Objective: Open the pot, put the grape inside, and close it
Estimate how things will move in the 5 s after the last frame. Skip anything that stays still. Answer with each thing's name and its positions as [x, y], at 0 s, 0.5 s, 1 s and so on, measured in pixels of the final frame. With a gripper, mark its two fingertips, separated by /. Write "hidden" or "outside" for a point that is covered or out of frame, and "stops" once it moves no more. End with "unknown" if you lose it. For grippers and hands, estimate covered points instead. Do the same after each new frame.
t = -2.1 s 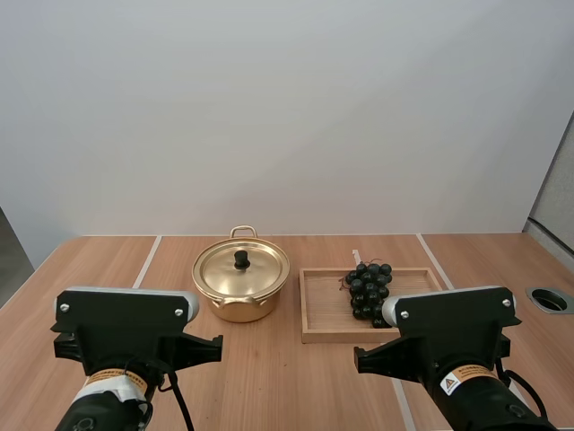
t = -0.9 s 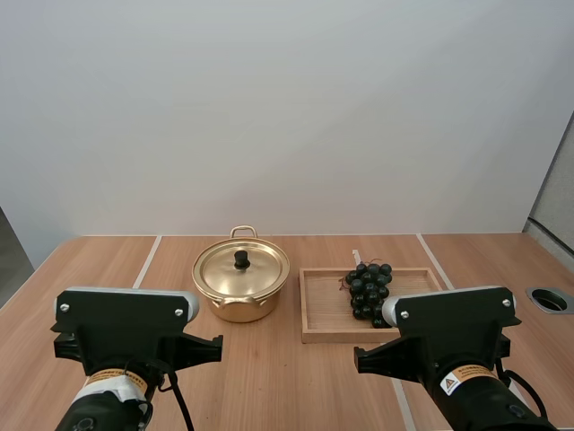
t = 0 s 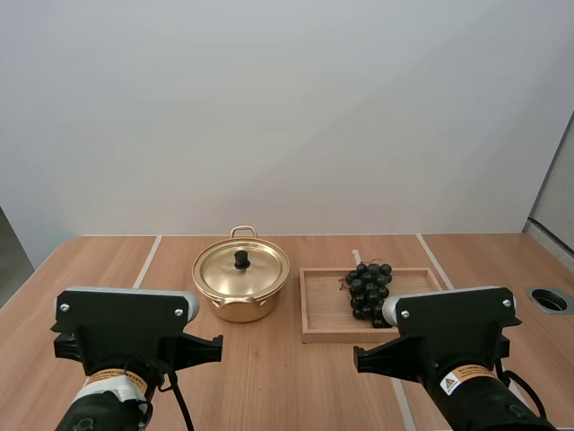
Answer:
gold pot lid with black knob: [241, 268] [241, 268] [241, 268] [241, 268] [241, 268] [241, 268] [241, 268] [241, 268] [241, 268] [241, 268] [240, 255]
robot's left gripper: [165, 305]/[165, 305] [158, 278]/[158, 278] [123, 132]/[123, 132] [186, 156]/[186, 156] [186, 181]/[186, 181] [205, 170]/[242, 195] [216, 214]/[247, 234] [240, 226]/[268, 247] [234, 241]/[262, 257] [234, 250]/[260, 264] [240, 253]/[250, 259]
robot's right gripper: [403, 316]/[403, 316] [411, 283]/[411, 283] [426, 147]/[426, 147] [404, 131]/[404, 131] [402, 143]/[402, 143] [378, 156]/[426, 139] [377, 166]/[425, 149] [373, 181]/[420, 165] stops

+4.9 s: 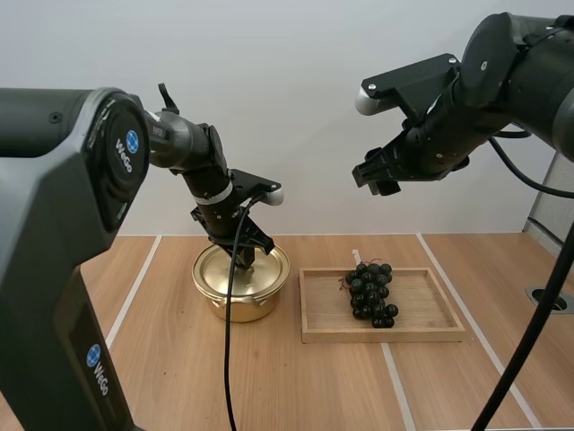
gold pot lid with black knob: [241, 268] [235, 203] [219, 100] [221, 82] [224, 65] [225, 55] [225, 56] [223, 44] [218, 14] [217, 7] [215, 3]
bunch of dark grapes: [370, 295] [370, 295] [370, 295] [371, 295] [371, 295] [372, 295] [372, 295] [372, 294] [371, 291] [372, 272] [371, 253]
robot's left gripper: [240, 255]/[251, 260] [233, 189]/[245, 196] [213, 84]/[229, 94] [203, 33]/[224, 44] [212, 30]/[233, 40] [213, 34]/[234, 45] [213, 35]/[234, 45] [212, 24]/[233, 34] outside outside outside
robot's right gripper: [373, 183]/[420, 167] [370, 197]/[414, 184] [360, 232]/[399, 222] [354, 257]/[391, 250] [351, 272]/[387, 266] [350, 281]/[385, 274] [353, 282]/[381, 277] [354, 271]/[377, 267] [364, 257]/[369, 256] [366, 241]/[370, 240] [368, 228]/[372, 228]

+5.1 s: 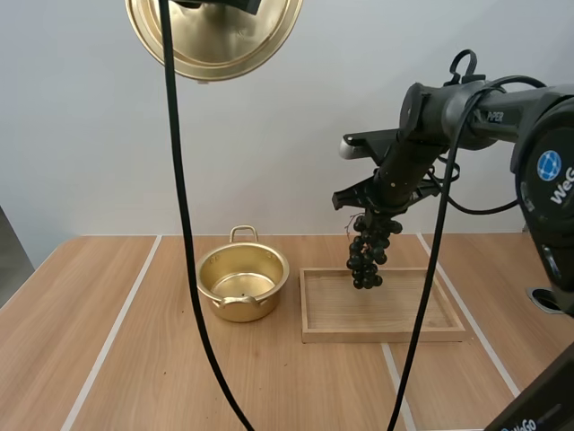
gold pot lid with black knob: [214, 2] [205, 0] hidden hidden hidden hidden hidden [181, 0] stops
bunch of dark grapes: [370, 249] [351, 228] [302, 220] [265, 225] [256, 249] [248, 269] [244, 280] [242, 283] [241, 282] stops
robot's right gripper: [369, 224]/[373, 223] [350, 180]/[353, 180] [282, 184]/[286, 183] [255, 188]/[258, 187] [236, 220]/[238, 219] [242, 249]/[245, 248] [239, 257]/[242, 256] [241, 263]/[243, 262] [237, 265]/[247, 261] [227, 257]/[258, 244] [221, 219]/[255, 206]

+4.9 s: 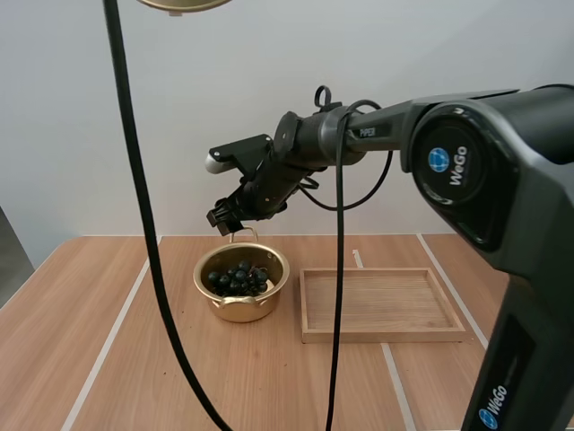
gold pot lid with black knob: [184, 0] hidden hidden hidden hidden [234, 183] [239, 218] [243, 244] [244, 257] [242, 262] [240, 266]
robot's left gripper: outside outside outside outside [217, 100]/[234, 107] [229, 170]/[243, 175] [234, 208]/[247, 211] [239, 229]/[252, 233] [240, 246]/[252, 249] [237, 250]/[250, 254] [236, 252]/[249, 255]
robot's right gripper: [222, 228]/[255, 215] [264, 177]/[300, 168] [348, 128]/[391, 121] [376, 109]/[424, 104] [391, 107]/[443, 100] [401, 108]/[433, 104] [417, 107]/[417, 107] stops

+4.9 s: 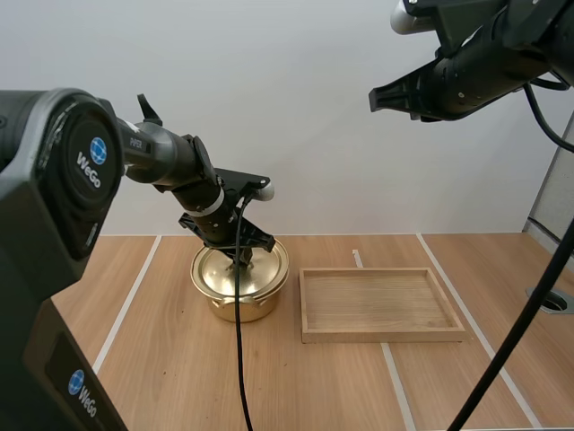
robot's left gripper: [236, 252]/[249, 256] [236, 256]/[249, 260] [229, 253]/[257, 261] [226, 240]/[259, 250] [218, 139]/[257, 153] [220, 74]/[222, 75] [205, 31]/[206, 31] [158, 68]/[158, 68] [155, 134]/[156, 134] [138, 165]/[138, 165] [144, 252]/[145, 252]
robot's right gripper: [417, 107]/[417, 107] [417, 107]/[417, 107] [417, 108]/[417, 108] [416, 109]/[416, 109] [416, 110]/[416, 110] [416, 110]/[416, 110] [398, 104]/[398, 104] [393, 114]/[393, 114] [395, 176]/[395, 176] [399, 189]/[399, 189] [395, 253]/[396, 253]

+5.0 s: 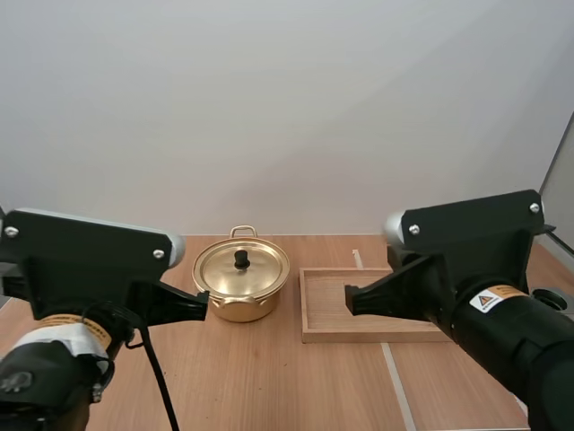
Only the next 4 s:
robot's left gripper: [144, 252]/[145, 252] [165, 284]/[165, 284] [167, 305]/[167, 305] stops
robot's right gripper: [395, 253]/[396, 253] [400, 289]/[401, 289] [397, 308]/[397, 308] [397, 308]/[397, 308] [392, 320]/[392, 320] [395, 315]/[395, 315] [407, 310]/[407, 310] [412, 315]/[412, 315] [412, 316]/[412, 316]

